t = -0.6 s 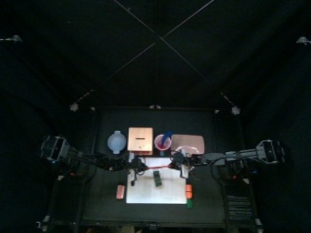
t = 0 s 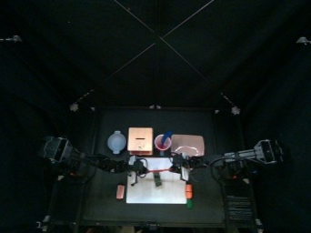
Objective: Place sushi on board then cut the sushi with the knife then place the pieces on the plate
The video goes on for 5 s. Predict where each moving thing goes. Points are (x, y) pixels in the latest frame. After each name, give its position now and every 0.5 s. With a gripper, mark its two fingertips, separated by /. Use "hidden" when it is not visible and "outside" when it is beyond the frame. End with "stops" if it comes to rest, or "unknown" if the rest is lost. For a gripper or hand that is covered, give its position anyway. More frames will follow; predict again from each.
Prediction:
dark green sushi piece: (156, 173) (156, 173) (156, 173) (156, 173) (157, 172) (157, 169) (157, 168) stops

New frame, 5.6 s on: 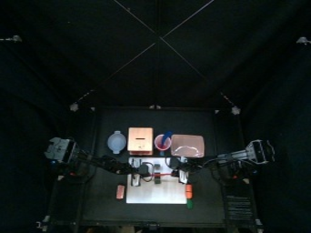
red plastic knife: (163, 175) (163, 175) (162, 177) (162, 179) (162, 180) (162, 182) stops
dark green sushi piece: (157, 181) (157, 181) (157, 183) (157, 185) (157, 185) (157, 185) (157, 185) (157, 185) (157, 186) (157, 187) (157, 189)
robot's left gripper: (150, 173)/(149, 177) (150, 173)/(149, 177) (149, 174)/(149, 178) (148, 176)/(148, 180) (149, 176)/(149, 181) (149, 180)/(148, 184) (149, 180)/(148, 184) (149, 180)/(148, 185) (147, 183)/(147, 187) (148, 184)/(147, 188) (151, 177)/(149, 182)
robot's right gripper: (175, 175)/(175, 174) (176, 176)/(176, 175) (175, 178)/(175, 177) (175, 180)/(175, 179) (175, 179)/(175, 178) (176, 183)/(176, 182) (176, 184)/(176, 183) (177, 185)/(177, 184) (176, 188)/(176, 187) (176, 189)/(176, 188) (177, 184)/(177, 183)

